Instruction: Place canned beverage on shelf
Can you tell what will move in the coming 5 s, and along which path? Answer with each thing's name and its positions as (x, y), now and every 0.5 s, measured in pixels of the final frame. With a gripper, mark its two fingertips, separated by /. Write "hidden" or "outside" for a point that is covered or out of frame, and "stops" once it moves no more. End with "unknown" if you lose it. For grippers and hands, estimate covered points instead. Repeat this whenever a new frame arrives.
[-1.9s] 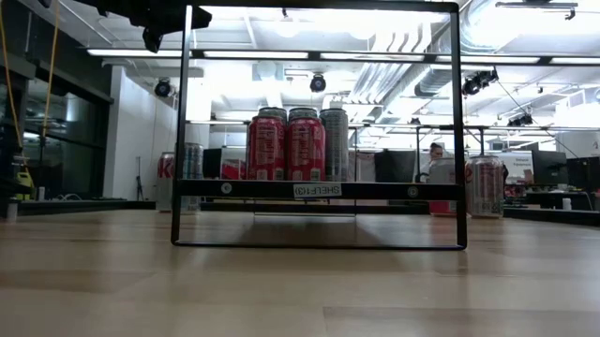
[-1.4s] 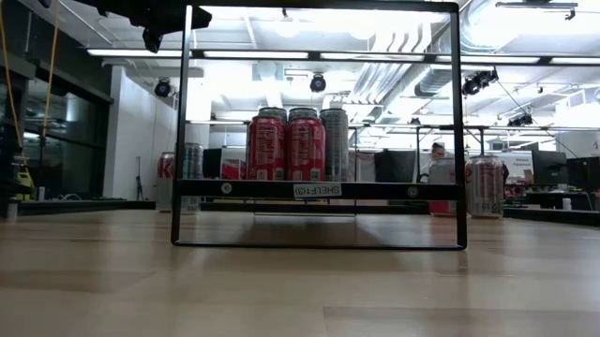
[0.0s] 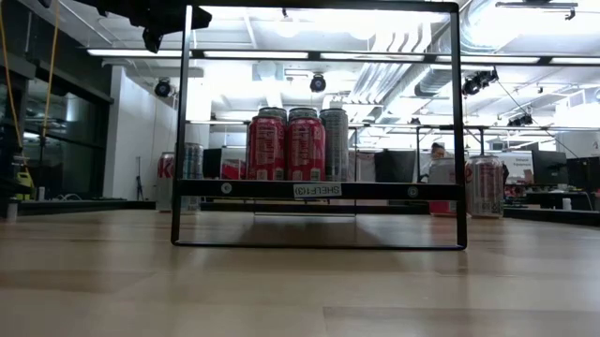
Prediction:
red Coca-Cola can: hidden hidden hidden hidden hidden (486, 161) (468, 175) (455, 174) (462, 173) (492, 179) (492, 180)
robot's right gripper: outside outside outside outside outside/(581, 74) (494, 132)/(457, 132) (474, 149)/(446, 151) (465, 152)/(440, 155) (472, 139)/(447, 148) (489, 152)/(464, 158) (492, 154)/(463, 160)

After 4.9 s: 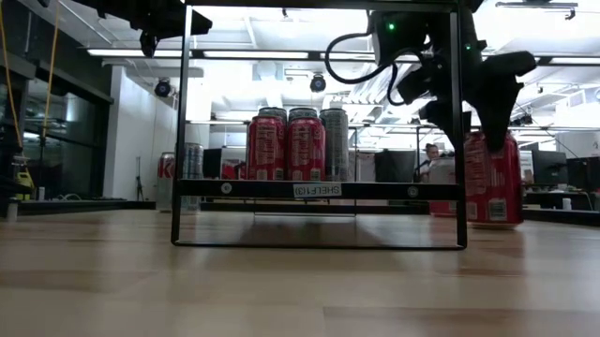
red Coca-Cola can: (492, 180) (491, 180) (491, 180) (491, 180) (491, 180) (491, 180) (491, 180) (485, 180) (477, 180) (469, 180) (465, 180)
robot's right gripper: (492, 153)/(464, 160) (471, 140)/(445, 149) (439, 122)/(444, 128) (481, 100)/(515, 106) (464, 120)/(515, 130) (453, 151)/(504, 153) (457, 166)/(507, 164) (469, 166)/(494, 165) (484, 165)/(460, 166) (472, 165)/(453, 166) (466, 165)/(449, 166)

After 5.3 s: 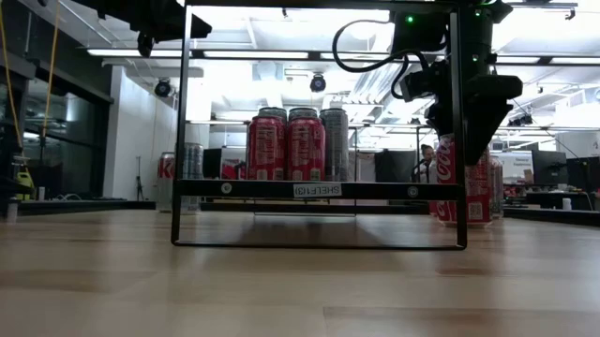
red Coca-Cola can: (464, 181) (464, 181) (464, 181) (464, 181) (416, 112) (361, 125) (358, 133) (354, 140) (352, 146) stops
robot's right gripper: (468, 165)/(447, 166) (468, 164)/(451, 166) (480, 185)/(465, 184) (472, 184)/(459, 183) (414, 111)/(409, 117) (359, 123)/(360, 128) (350, 144)/(352, 148) (349, 147)/(350, 150) (367, 119)/(359, 126) (412, 102)/(411, 110) (402, 110)/(427, 154)

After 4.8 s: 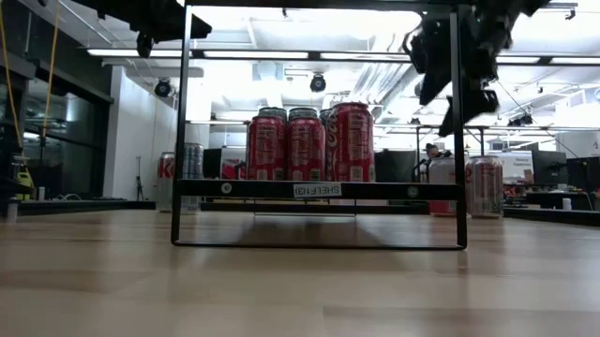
robot's left gripper: (208, 35)/(208, 34) (207, 36)/(207, 36) (206, 37)/(206, 37) (206, 37)/(206, 37) (205, 40)/(206, 40) (205, 40)/(205, 40) (205, 40)/(205, 40) (205, 41)/(205, 40) (205, 41)/(205, 41) (208, 34)/(208, 34) outside
robot's right gripper: (422, 107)/(439, 137) (377, 104)/(398, 143) (381, 122)/(382, 123) (360, 139)/(360, 139) (352, 146)/(352, 146) (348, 145)/(348, 145) (349, 147)/(349, 147) (350, 146)/(350, 146) (348, 142)/(348, 142) (346, 108)/(346, 108) outside

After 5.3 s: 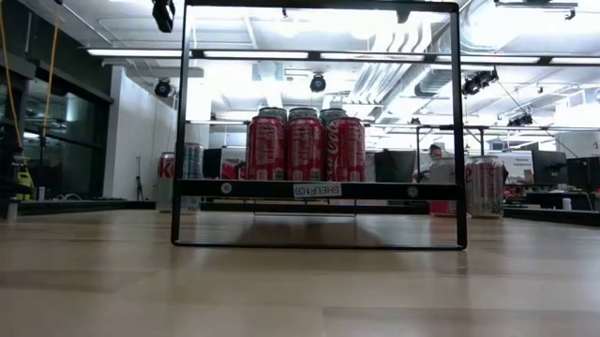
robot's left gripper: outside outside (213, 22)/(216, 8) (192, 109)/(212, 101) (188, 131)/(196, 127) (187, 151)/(190, 152) (189, 151)/(191, 152) (187, 150)/(189, 152) (192, 146)/(186, 150) (191, 151)/(186, 151) (190, 151)/(185, 149)
robot's right gripper: outside outside outside outside (353, 2)/(353, 2) (340, 28)/(340, 28) (335, 28)/(335, 28) stops

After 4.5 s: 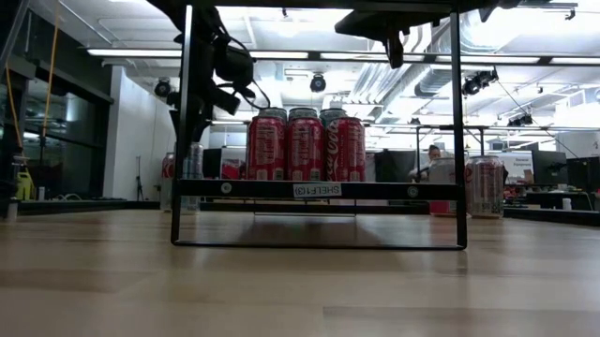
slim silver-blue can: (189, 178) (186, 178) (186, 178) (186, 178) (184, 178) (172, 124) (194, 85) (218, 107) (242, 130) (256, 140) (258, 142)
robot's left gripper: (191, 151)/(185, 151) (191, 151)/(185, 149) (191, 151)/(187, 151) (177, 164)/(173, 165) (182, 164)/(179, 165) (165, 116)/(167, 113) (188, 80)/(186, 71) (232, 117)/(226, 115) (248, 124)/(243, 123) (256, 129)/(250, 128) (256, 129)/(250, 129)

